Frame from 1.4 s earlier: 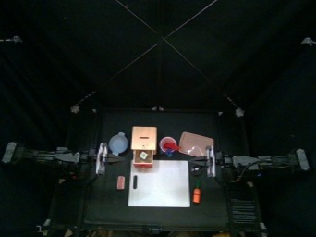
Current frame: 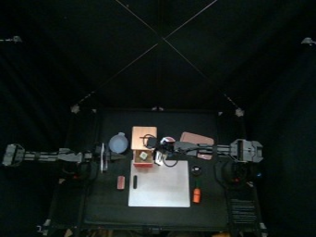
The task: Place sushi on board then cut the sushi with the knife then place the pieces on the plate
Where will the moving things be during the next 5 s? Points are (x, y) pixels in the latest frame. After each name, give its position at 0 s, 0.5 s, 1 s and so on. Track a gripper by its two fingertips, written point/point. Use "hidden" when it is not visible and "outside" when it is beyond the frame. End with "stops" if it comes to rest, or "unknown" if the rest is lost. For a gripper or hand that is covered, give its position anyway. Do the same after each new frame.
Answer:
robot's right gripper: (154, 156)/(155, 154) (149, 158)/(154, 149) (143, 161)/(149, 152) (142, 162)/(148, 153) (143, 161)/(148, 152) (142, 160)/(148, 151) (142, 163)/(147, 153) (142, 162)/(147, 153) stops

